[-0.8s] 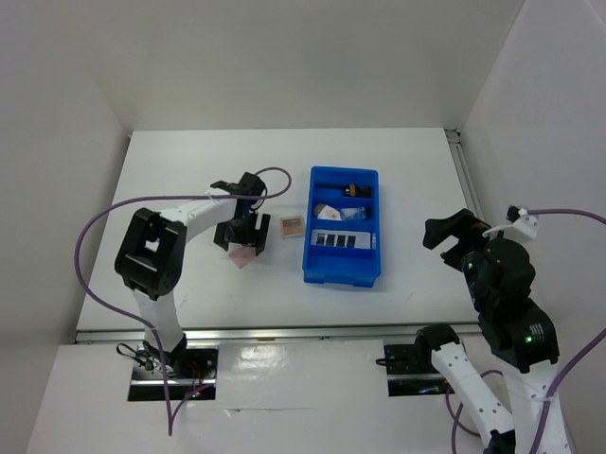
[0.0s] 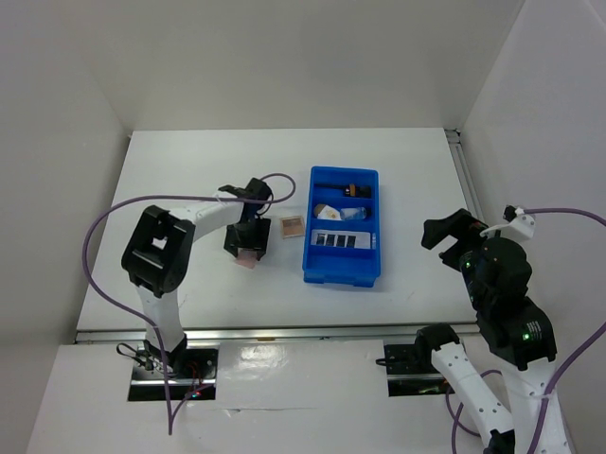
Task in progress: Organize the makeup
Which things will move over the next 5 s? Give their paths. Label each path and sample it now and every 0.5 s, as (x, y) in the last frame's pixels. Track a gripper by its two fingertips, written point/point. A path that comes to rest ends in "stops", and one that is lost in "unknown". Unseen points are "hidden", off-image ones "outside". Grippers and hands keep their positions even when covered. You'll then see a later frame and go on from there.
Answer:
flat pink makeup compact: (247, 257) hidden hidden (333, 265) (333, 266) (333, 267) (337, 267) (343, 267) stops
blue organizer tray: (343, 227) (343, 227) (343, 227) (343, 227) (343, 228) (343, 228) (346, 228) (353, 229) stops
robot's left gripper: (237, 256)/(259, 259) (240, 239)/(259, 242) (321, 242)/(336, 255) (329, 251)/(341, 267) (327, 245)/(344, 269) (272, 192)/(295, 194) (270, 230)/(297, 226) (285, 225)/(313, 222) (278, 228)/(305, 224) (278, 231)/(304, 228) (274, 207)/(297, 209)

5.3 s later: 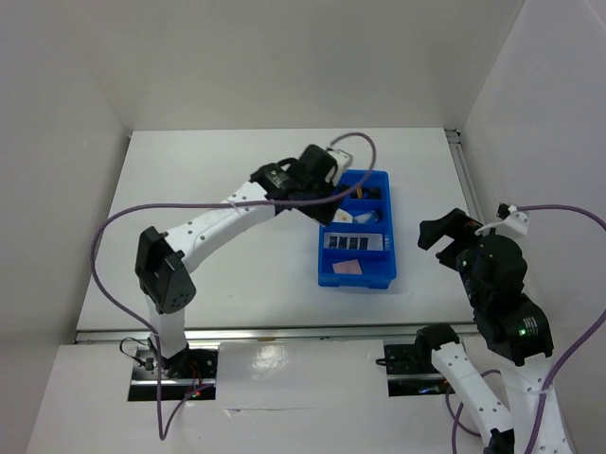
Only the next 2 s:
robot's left gripper: (310, 204)/(332, 218) (346, 248)/(360, 267) (346, 249)/(362, 272) (343, 233)/(363, 256) (218, 192)/(249, 190)
robot's right gripper: (424, 222)/(456, 239) (435, 222)/(467, 240) (435, 222)/(468, 241) (435, 222)/(467, 241) (408, 213)/(443, 229)

